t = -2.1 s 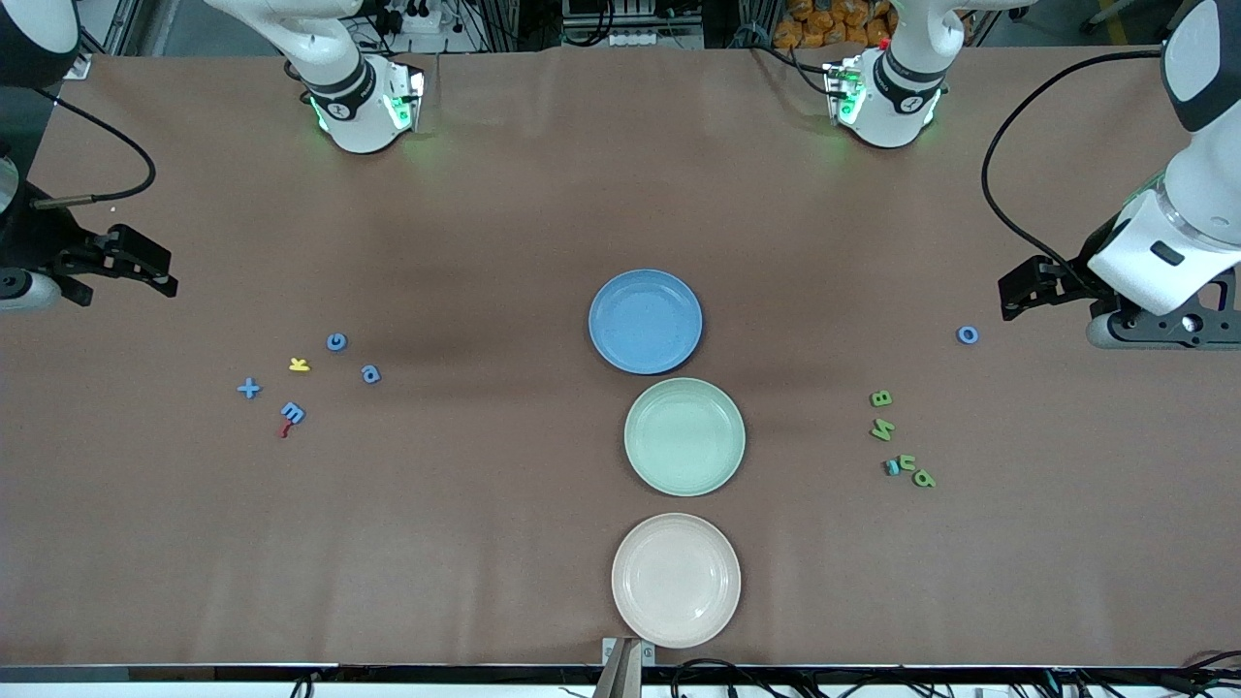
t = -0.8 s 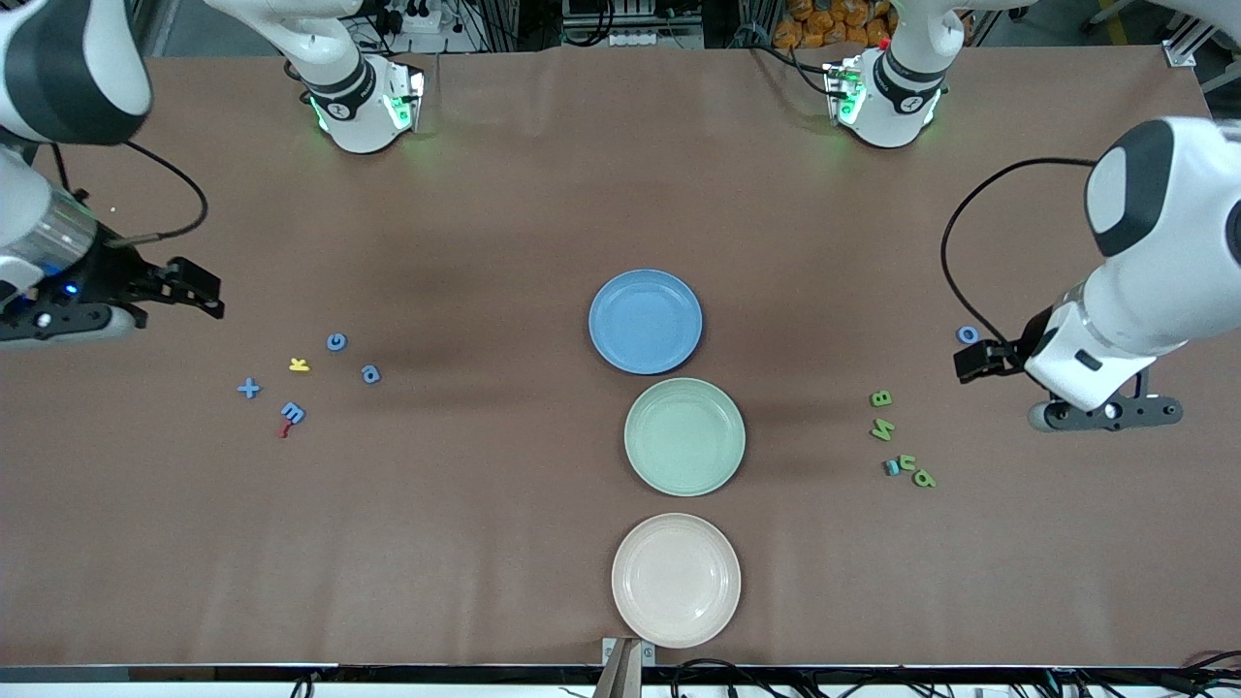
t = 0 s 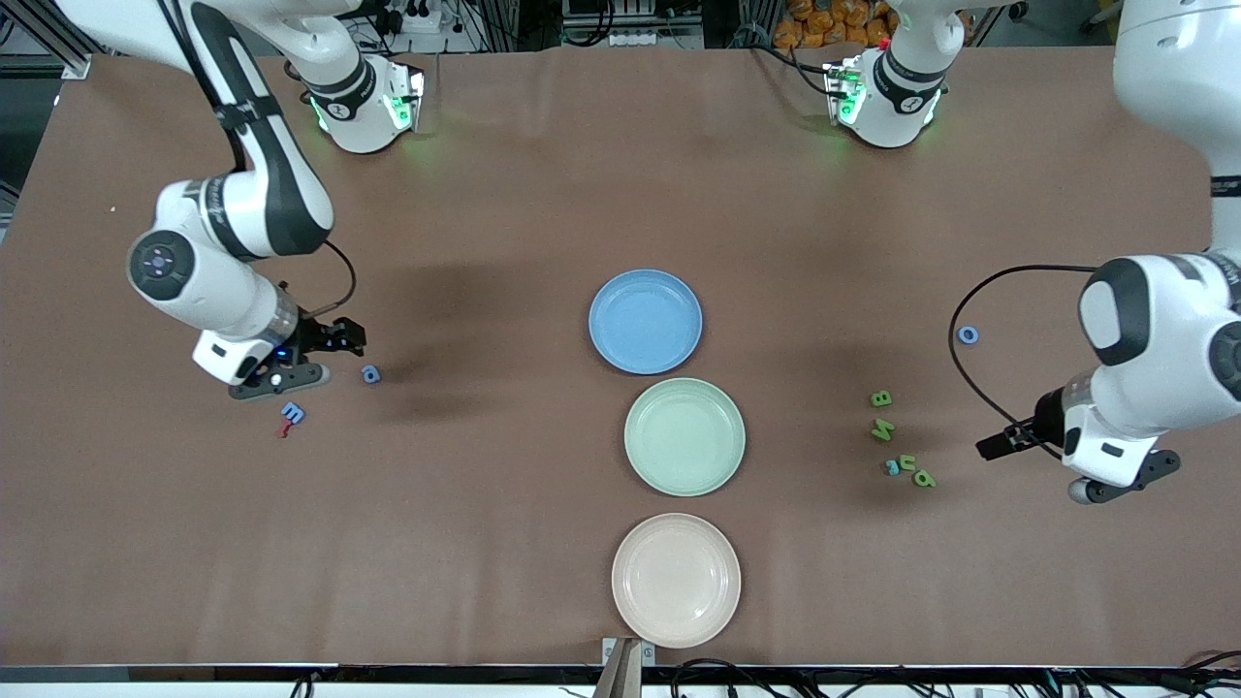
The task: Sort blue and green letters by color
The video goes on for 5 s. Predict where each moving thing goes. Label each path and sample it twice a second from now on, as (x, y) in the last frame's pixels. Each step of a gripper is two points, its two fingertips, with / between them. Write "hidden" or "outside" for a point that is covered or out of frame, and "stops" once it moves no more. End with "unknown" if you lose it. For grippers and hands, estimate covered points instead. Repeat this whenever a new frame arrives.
small blue letter g: (370, 374) (370, 374) (370, 374) (370, 374) hidden hidden hidden hidden hidden hidden (628, 314)
robot's left gripper: (982, 452)/(1032, 429) (933, 480)/(966, 442) (931, 485)/(959, 445) (928, 487)/(954, 447) (919, 496)/(942, 454) (911, 496)/(934, 454) (913, 496)/(936, 454) (920, 490)/(931, 472) (922, 489)/(930, 476) (895, 494)/(904, 481) (810, 469)/(821, 458)
robot's right gripper: (309, 364)/(358, 352) (344, 376)/(384, 362) (352, 375)/(387, 362) (355, 376)/(386, 364) (360, 376)/(381, 367) (362, 381)/(375, 376) (405, 389)/(419, 386) (526, 354)/(541, 354) (619, 309)/(633, 310) (607, 304)/(647, 309) (495, 322)/(550, 337)

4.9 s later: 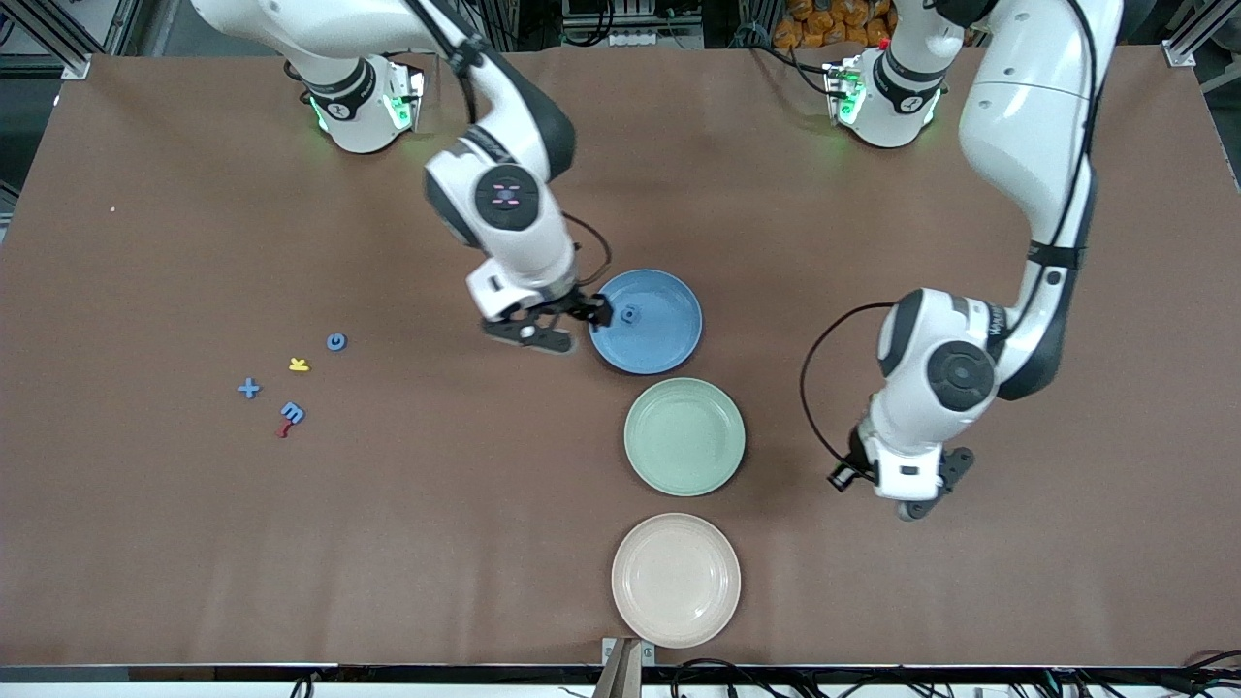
robot's left gripper: (839, 478)/(850, 467) (775, 455)/(787, 445) (726, 441)/(738, 431) (708, 433)/(723, 420) (708, 440)/(748, 409) (751, 427)/(796, 403) (806, 409)/(854, 393) (854, 404)/(903, 394) stops
robot's right gripper: (540, 314)/(594, 326) (376, 331)/(433, 343) (282, 331)/(337, 335) (308, 330)/(357, 332) (302, 339)/(345, 340) (305, 343)/(343, 345) (310, 342)/(343, 344) (319, 343)/(339, 344) (326, 350)/(343, 352) (393, 362)/(410, 366) (503, 351)/(519, 358)

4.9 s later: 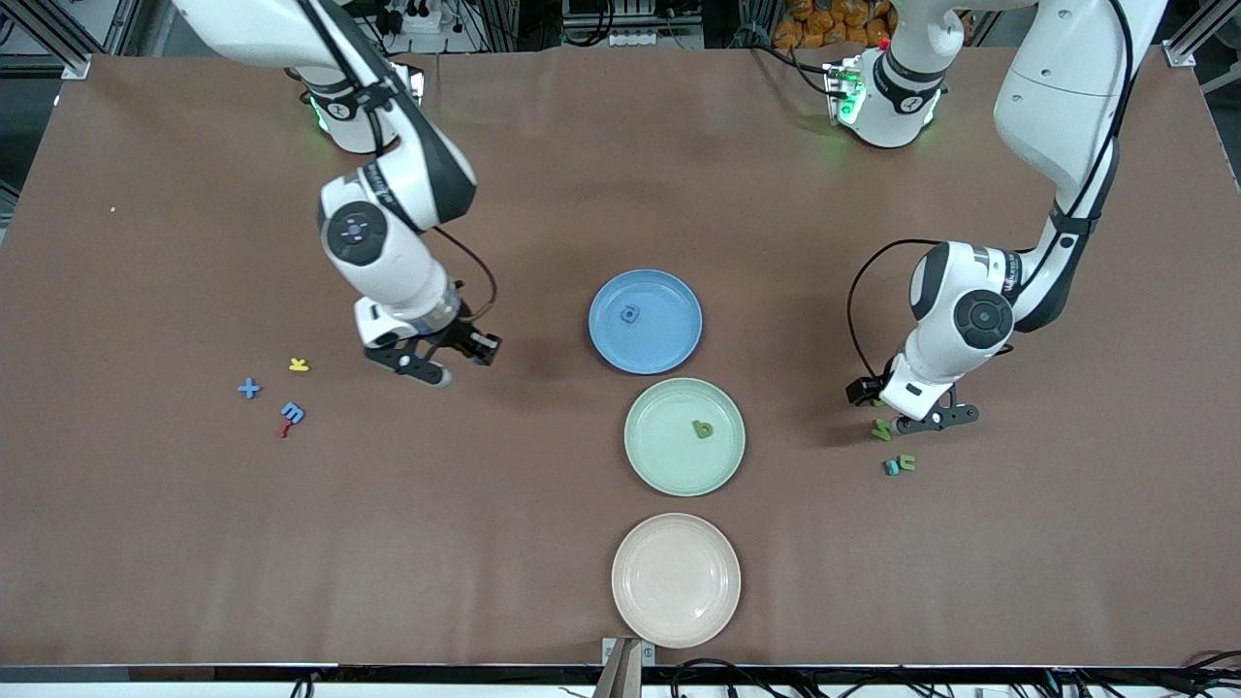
green letter B: (880, 399) hidden hidden hidden hidden hidden (682, 429) stops
robot's left gripper: (857, 401)/(905, 392) (863, 405)/(908, 395) (872, 405)/(889, 399) (857, 420)/(873, 413) (767, 431)/(782, 422) (692, 426)/(710, 414) (710, 450)/(749, 421) (791, 465)/(832, 435) (832, 472)/(870, 438) (824, 468)/(861, 434) (849, 474)/(877, 432)
robot's right gripper: (468, 354)/(485, 360) (588, 334)/(604, 342) (628, 311)/(646, 321) (579, 328)/(621, 355) (444, 360)/(496, 383) (295, 378)/(344, 402) (244, 381)/(281, 406) (263, 390)/(293, 412) (279, 399)/(306, 418) (283, 403)/(306, 420) (284, 408)/(300, 419)

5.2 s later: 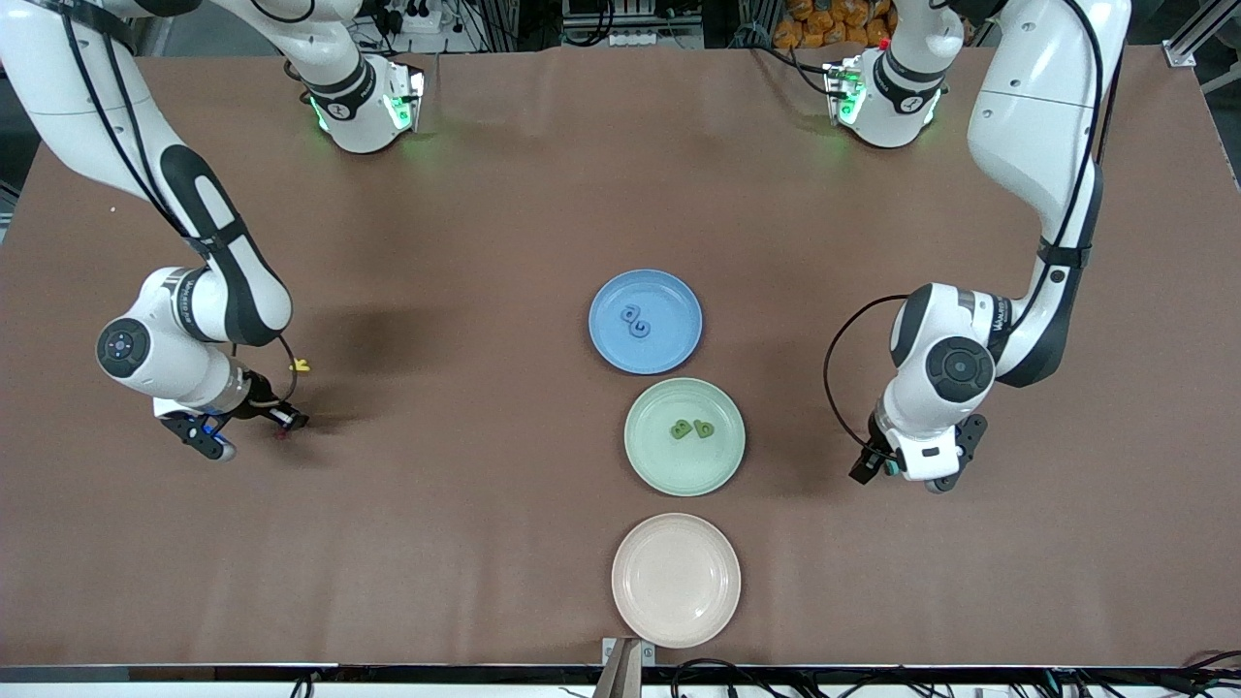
robot's left gripper: (860, 470)/(886, 427) (875, 454)/(896, 410) (873, 449)/(894, 406) (869, 450)/(890, 408) (869, 451)/(889, 409) (870, 450)/(885, 419) (874, 445)/(881, 430) (865, 454)/(873, 439) (844, 473)/(851, 458) (803, 473)/(810, 458) (716, 445)/(726, 431)
robot's right gripper: (287, 410)/(302, 420) (340, 404)/(355, 416) (465, 383)/(480, 397) (600, 330)/(615, 344) (646, 290)/(661, 304) (646, 287)/(678, 313) (551, 338)/(591, 372) (372, 361)/(423, 386) (231, 358)/(279, 380) (224, 369)/(262, 392) (221, 374)/(251, 393)

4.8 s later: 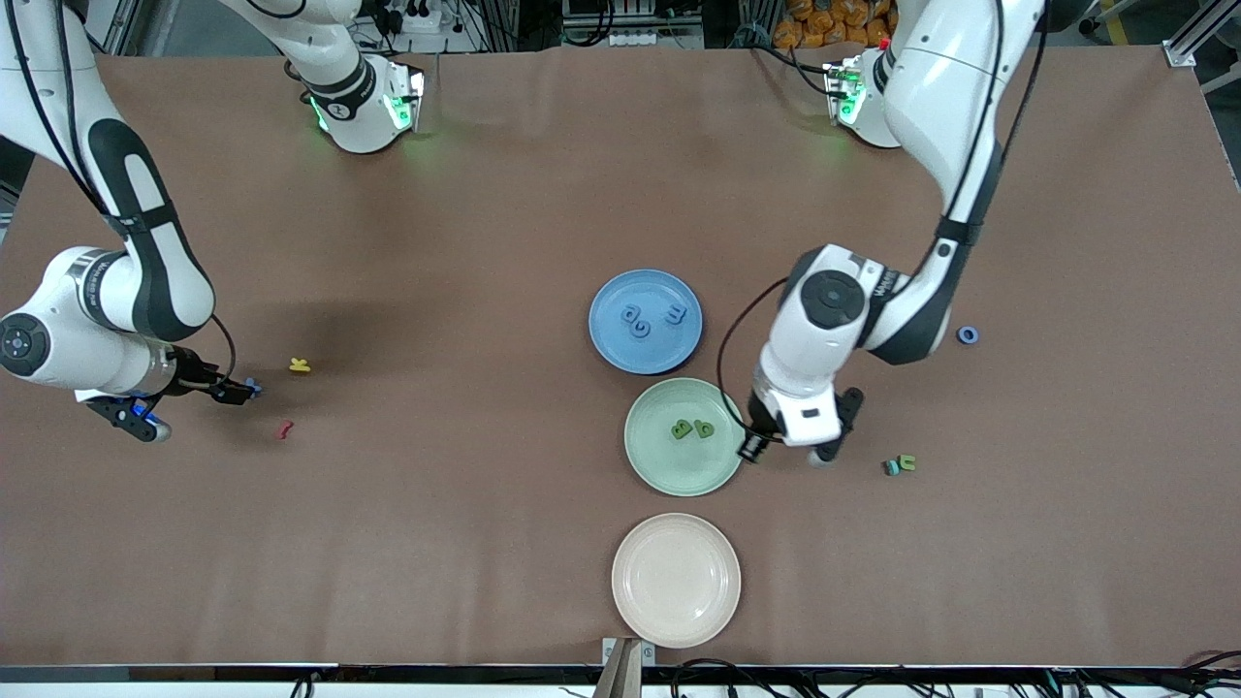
robot's left gripper: (750, 461)/(758, 445) (707, 441)/(717, 428) (717, 459)/(742, 422) (818, 492)/(838, 446) (884, 497)/(896, 448) (915, 491)/(915, 439) (922, 485)/(917, 434) (926, 484)/(921, 433) (911, 481)/(908, 430) (906, 477)/(905, 440) (904, 469)/(903, 451)
robot's right gripper: (214, 371)/(248, 392) (229, 378)/(258, 396) (242, 383)/(264, 396) (242, 383)/(256, 391) (280, 395)/(294, 403) (402, 390)/(416, 400) (534, 350)/(549, 360) (619, 307)/(634, 316) (649, 273)/(665, 283) (638, 289)/(669, 309) (575, 312)/(623, 343)

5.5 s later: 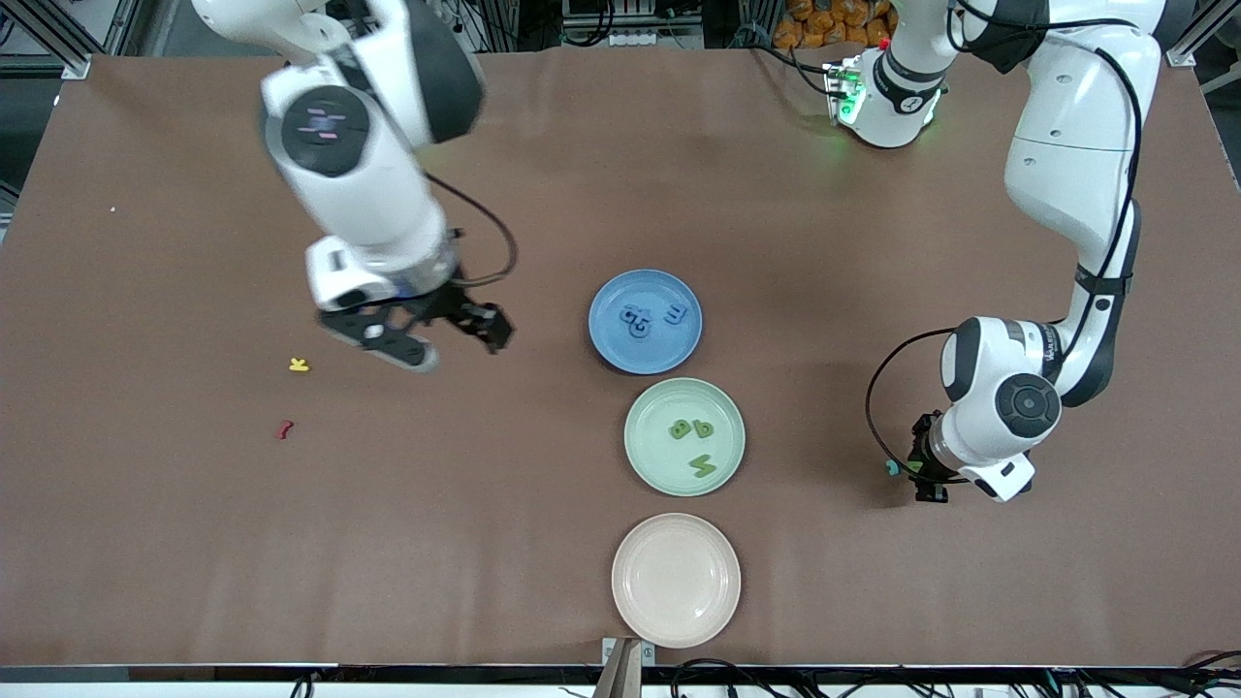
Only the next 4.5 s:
small green letter u: (911, 465) (893, 469) hidden hidden hidden hidden (712, 413) stops
robot's left gripper: (914, 480)/(912, 462) (894, 484)/(893, 465) (792, 463)/(796, 446) (718, 429)/(726, 413) (711, 429)/(725, 403) (723, 446)/(746, 402) (737, 454)/(759, 409) (749, 463)/(772, 417) (774, 475)/(795, 428) (793, 471)/(818, 424)
robot's right gripper: (429, 321)/(490, 347) (186, 312)/(255, 330) (11, 283)/(90, 290) stops

